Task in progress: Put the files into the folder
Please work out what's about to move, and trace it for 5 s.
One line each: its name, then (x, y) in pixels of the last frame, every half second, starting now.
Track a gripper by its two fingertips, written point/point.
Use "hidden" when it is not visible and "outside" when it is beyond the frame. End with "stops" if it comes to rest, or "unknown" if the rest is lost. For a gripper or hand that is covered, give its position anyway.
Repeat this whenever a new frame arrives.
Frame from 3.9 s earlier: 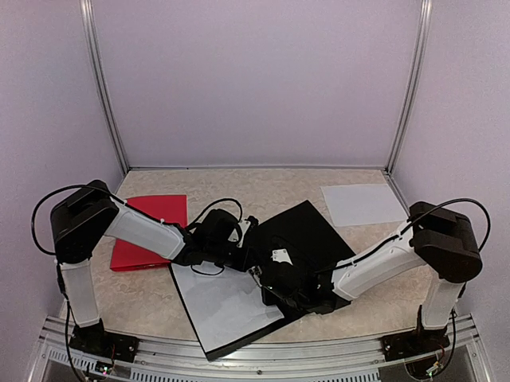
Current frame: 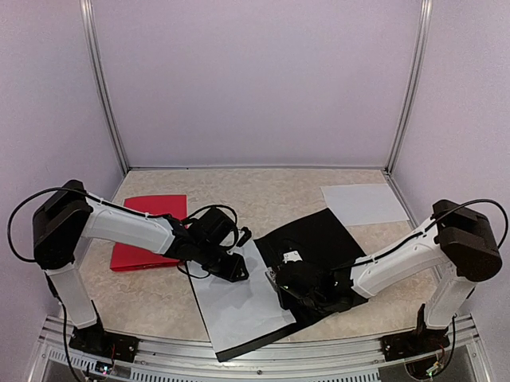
black folder with metal clips: (274, 278) (283, 281) (284, 279) (284, 279) (284, 280) (284, 280) (284, 280) (284, 280) (283, 280) (283, 277) (285, 274)
white paper sheet: (238, 295) (247, 297) (250, 296) (250, 298) (251, 298) (251, 298) (251, 298) (251, 298) (251, 298) (251, 298) (250, 293)
left gripper: (244, 280)/(249, 275) (246, 271)/(251, 267) (248, 263)/(253, 258) (247, 255)/(251, 250) (251, 251)/(255, 247) (252, 252)/(256, 247) (253, 253)/(257, 248) (254, 253)/(258, 249) (254, 254)/(258, 250) (258, 255)/(262, 251) (272, 259)/(276, 254)
right gripper: (283, 308)/(280, 296) (295, 310)/(291, 298) (298, 302)/(293, 291) (300, 295)/(293, 284) (299, 292)/(292, 281) (297, 290)/(290, 279) (299, 292)/(291, 280) (300, 293)/(292, 282) (301, 294)/(293, 283) stops

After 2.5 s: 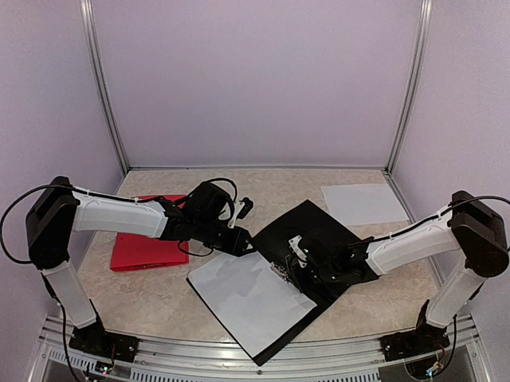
black folder with metal clips: (284, 280) (284, 280) (284, 280) (283, 279) (283, 277) (285, 274) (288, 270) (287, 271) (285, 277) stops
white paper sheet: (251, 298) (251, 298) (251, 298) (251, 298) (251, 298) (249, 293) (248, 285) (249, 288) (249, 296) stops
left gripper: (252, 252)/(256, 247) (253, 253)/(257, 248) (254, 253)/(258, 249) (254, 254)/(258, 250) (258, 256)/(262, 251) (273, 259)/(277, 254) (280, 264)/(285, 259) (279, 270)/(283, 265) (279, 267)/(284, 263) (281, 268)/(286, 263) (285, 267)/(289, 262)
right gripper: (297, 290)/(290, 279) (299, 292)/(291, 281) (300, 293)/(292, 282) (301, 294)/(293, 283) (301, 296)/(293, 285) stops

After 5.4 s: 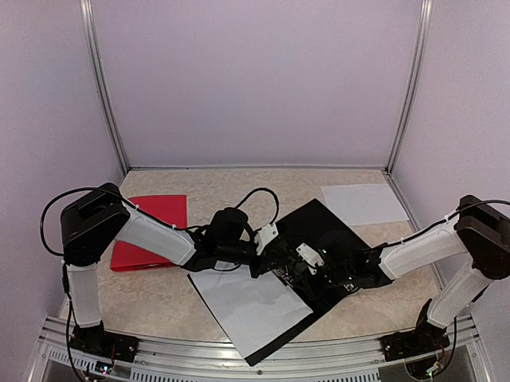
left gripper: (286, 267)/(290, 262) (284, 264)/(288, 259) (281, 262)/(285, 257) (276, 262)/(280, 257) stops

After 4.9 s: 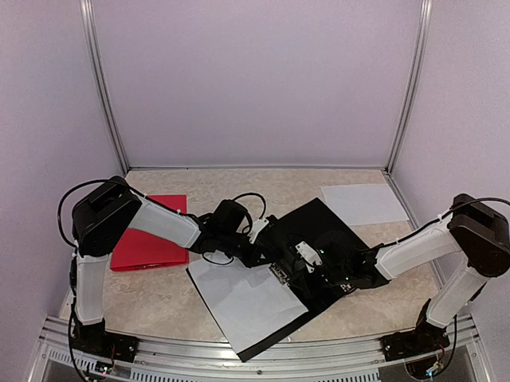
white paper sheet: (246, 294) (245, 287) (244, 280) (244, 276) (243, 275) (242, 276) (241, 282) (241, 295) stops
left gripper: (275, 260)/(279, 255) (277, 258)/(281, 254) (278, 256)/(282, 252) (279, 254)/(283, 250) (279, 254)/(283, 250) (277, 257)/(281, 253) (274, 259)/(278, 255) (262, 257)/(268, 251) (251, 246)/(258, 233) (234, 250)/(242, 243) (261, 296)/(272, 290)
right gripper: (304, 297)/(289, 282) (302, 295)/(289, 280) (301, 293)/(288, 279) (299, 292)/(286, 278) (297, 291)/(285, 278) (296, 291)/(284, 278) (297, 292)/(285, 278) (297, 290)/(286, 276) (298, 281)/(287, 266) (329, 271)/(324, 257) (354, 266)/(352, 256)

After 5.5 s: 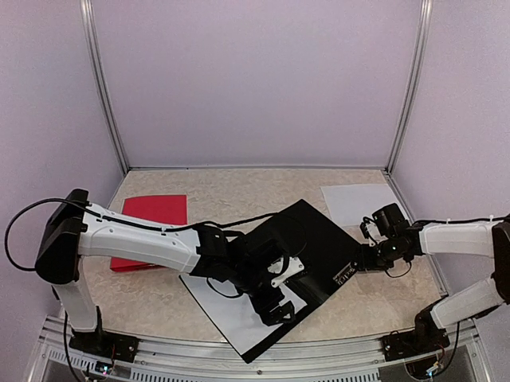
black folder with metal clips: (274, 276) (273, 275) (274, 271) (274, 268) (278, 258) (285, 251) stops
white paper sheet: (241, 295) (240, 295) (241, 291) (239, 283) (241, 268) (243, 249) (243, 246) (243, 247) (243, 247) (241, 244) (241, 244)
left gripper: (284, 323)/(295, 317) (285, 326)/(295, 319) (280, 324)/(290, 317) (269, 317)/(280, 312) (259, 302)/(269, 299) (246, 286)/(256, 282) (244, 285)/(253, 282) (251, 288)/(260, 284) (256, 279)/(266, 275) (255, 269)/(264, 264) (255, 263)/(263, 258)
right gripper: (355, 268)/(354, 259) (355, 267)/(353, 258) (358, 268)/(356, 259) (361, 269)/(359, 260) (364, 269)/(362, 260) (363, 271)/(361, 262) (363, 276)/(362, 267) (364, 279)/(363, 271) stops

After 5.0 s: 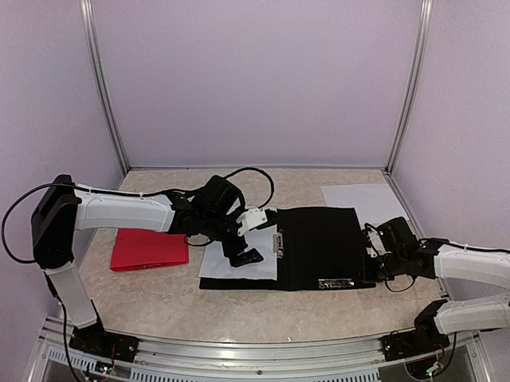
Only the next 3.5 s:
white paper sheet: (241, 244) (241, 244) (240, 240) (239, 236) stops
left gripper: (255, 263)/(263, 258) (260, 262)/(268, 257) (263, 265)/(272, 260) (271, 272)/(280, 267) (294, 285)/(303, 282) (312, 294)/(321, 292) (314, 290)/(323, 287) (313, 286)/(323, 283)
right gripper: (364, 281)/(363, 272) (360, 287)/(359, 279) (358, 289)/(357, 281) stops

